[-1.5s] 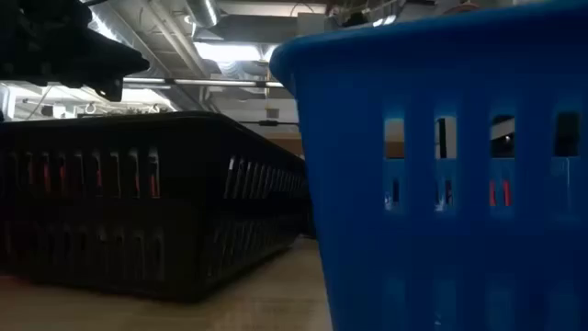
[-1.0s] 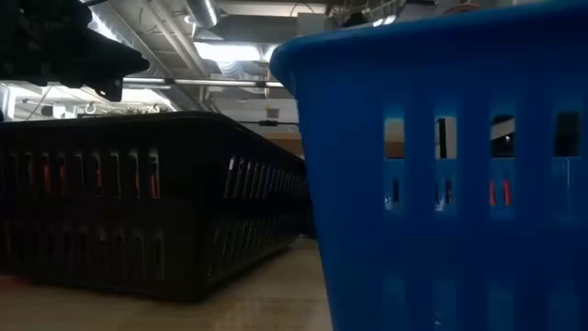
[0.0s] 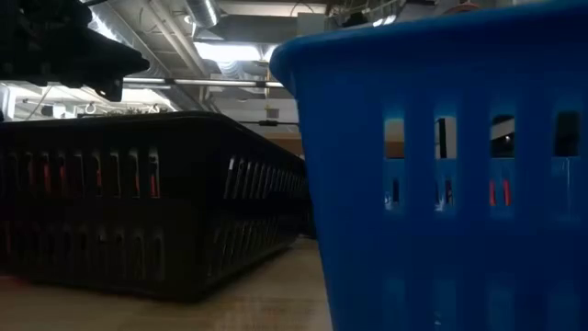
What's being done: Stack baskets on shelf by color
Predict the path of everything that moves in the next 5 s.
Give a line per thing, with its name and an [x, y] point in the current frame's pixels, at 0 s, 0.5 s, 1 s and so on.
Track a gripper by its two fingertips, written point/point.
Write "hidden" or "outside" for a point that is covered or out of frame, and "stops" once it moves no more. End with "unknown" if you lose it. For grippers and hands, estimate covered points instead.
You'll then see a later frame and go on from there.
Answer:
robot's left gripper: [145, 61]/[138, 55] [145, 61]/[139, 55] [145, 61]/[139, 56] [145, 39]/[140, 37] [145, 34]/[139, 32] [145, 32]/[139, 28] [143, 30]/[132, 22] [143, 36]/[132, 28] [143, 36]/[132, 28] [143, 36]/[132, 29] [147, 38]/[139, 30]
robot's right gripper: [480, 65]/[471, 70] [496, 58]/[484, 66] [550, 23]/[529, 35] outside outside outside [389, 13]/[387, 42] [586, 160]/[557, 181] outside outside [442, 68]/[442, 68]

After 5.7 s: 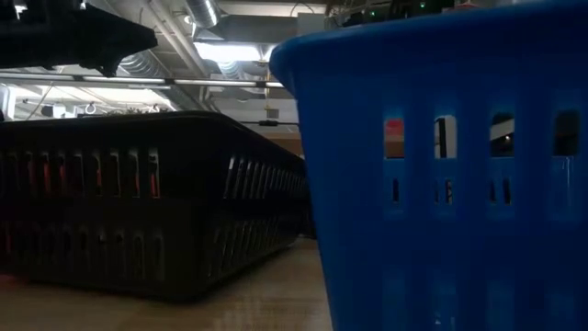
blue slotted basket: hidden hidden hidden hidden hidden hidden hidden hidden hidden [290, 40] [307, 81]
robot's left gripper: [154, 37]/[152, 32] [154, 42]/[154, 37] [154, 42]/[154, 37] [154, 42]/[154, 37] [152, 31]/[150, 25] [148, 19]/[142, 11] [148, 19]/[142, 11] [150, 28]/[144, 20] [151, 29]/[145, 22] [153, 34]/[149, 27] [153, 34]/[149, 28]
robot's right gripper: [406, 123]/[406, 123] [408, 127]/[407, 127] [410, 127]/[407, 127] [404, 109]/[399, 110] [388, 39]/[385, 55] [344, 31]/[339, 50] [284, 125]/[286, 129] [273, 192]/[274, 190] [279, 195]/[280, 195] [278, 60]/[278, 60] [305, 79]/[305, 79]

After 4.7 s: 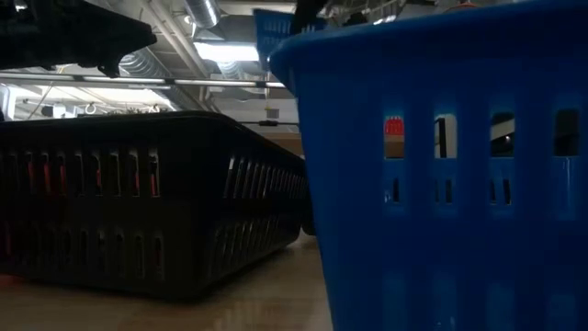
blue slotted basket: [290, 40] [318, 109] hidden hidden hidden hidden hidden hidden hidden hidden hidden
robot's left gripper: [153, 34]/[149, 28] [153, 34]/[149, 28] [153, 34]/[149, 28] [153, 34]/[149, 28] [154, 40]/[150, 34] [154, 42]/[150, 36] [154, 42]/[150, 36] [154, 42]/[150, 36] [154, 42]/[150, 36] [154, 43]/[150, 37] [156, 57]/[151, 52]
robot's right gripper: [291, 34]/[291, 34] [317, 102]/[317, 102] [330, 113]/[330, 113] [334, 114]/[334, 114] [337, 114]/[335, 114] [334, 111]/[332, 109] [331, 100]/[328, 97] [333, 56]/[332, 58] outside [339, 127]/[351, 137] [321, 141]/[333, 148]

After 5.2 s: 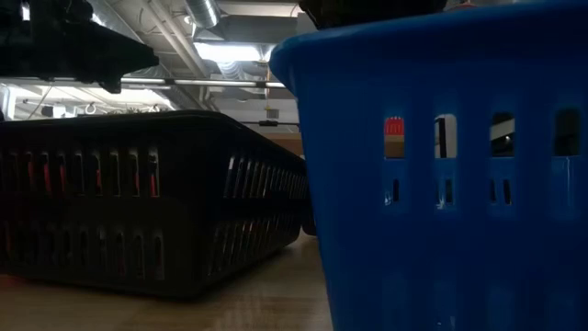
black slotted basket: hidden hidden hidden hidden hidden hidden [170, 51] [191, 63] [226, 83] [261, 104] [261, 109]
robot's left gripper: [155, 56]/[150, 50] [148, 74]/[136, 62] [85, 128]/[75, 117] [90, 153]/[80, 146] [96, 173]/[88, 168] [73, 209]/[67, 209] [106, 87]/[106, 87] [246, 83]/[246, 83] [261, 118]/[261, 118] [271, 98]/[271, 98] [270, 109]/[270, 109]
robot's right gripper: [319, 140]/[331, 147] [379, 58]/[388, 59] [401, 21]/[407, 21] [466, 86]/[471, 85] [470, 92]/[473, 92] [470, 92]/[472, 91] [466, 91]/[469, 91] [463, 90]/[466, 89] [465, 91]/[468, 90] stops

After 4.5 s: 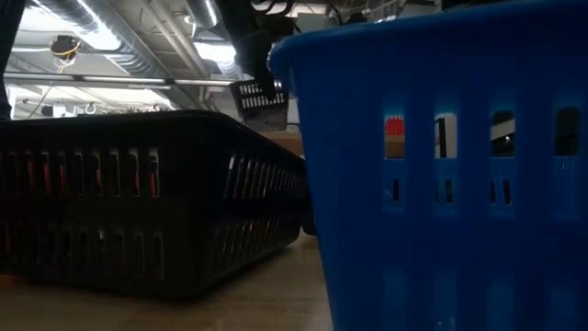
black slotted basket: [261, 104] [261, 109] [261, 114] stops
robot's left gripper: [271, 98]/[271, 98] [270, 109]/[270, 109] [259, 110]/[259, 111] [254, 105]/[254, 108] [305, 57]/[306, 58] [277, 56]/[279, 55] [217, 20]/[217, 17] [170, 54]/[171, 52] [166, 68]/[167, 66] stops
robot's right gripper: [468, 92]/[470, 91] [468, 92]/[470, 91] [468, 92]/[470, 91] [468, 92]/[470, 91] [469, 92]/[470, 91] [413, 77]/[415, 77] [324, 60]/[328, 61] [313, 110]/[316, 111] [303, 117]/[306, 117] [296, 114]/[299, 114] [283, 89]/[285, 90]

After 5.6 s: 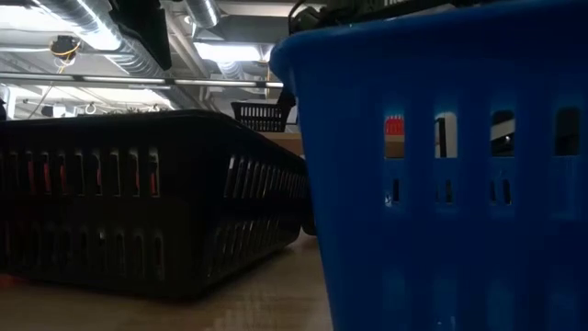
robot's right gripper: [272, 107]/[274, 107] [278, 112]/[280, 113] [281, 116]/[284, 116] [278, 112]/[280, 112] [301, 91]/[303, 91] [334, 103]/[335, 105] [337, 108]/[338, 109] [333, 106]/[334, 108] [339, 74]/[340, 76] [343, 21]/[344, 30] [343, 58]/[350, 71]

